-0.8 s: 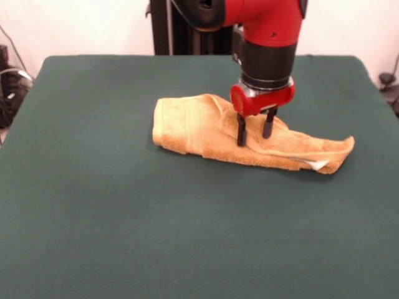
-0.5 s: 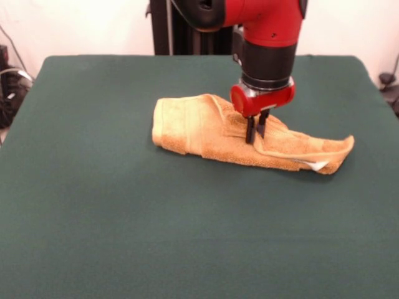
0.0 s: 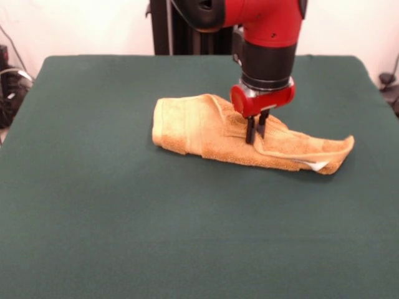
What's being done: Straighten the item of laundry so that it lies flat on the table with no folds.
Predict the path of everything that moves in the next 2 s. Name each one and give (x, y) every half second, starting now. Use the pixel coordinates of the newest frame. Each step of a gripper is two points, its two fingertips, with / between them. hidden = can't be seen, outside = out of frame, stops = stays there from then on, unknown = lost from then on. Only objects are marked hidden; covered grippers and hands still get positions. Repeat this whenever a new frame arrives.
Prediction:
gripper: (257, 137)/(257, 137) (257, 137)/(257, 137) (255, 139)/(255, 139) (254, 144)/(254, 144) (254, 145)/(254, 145)

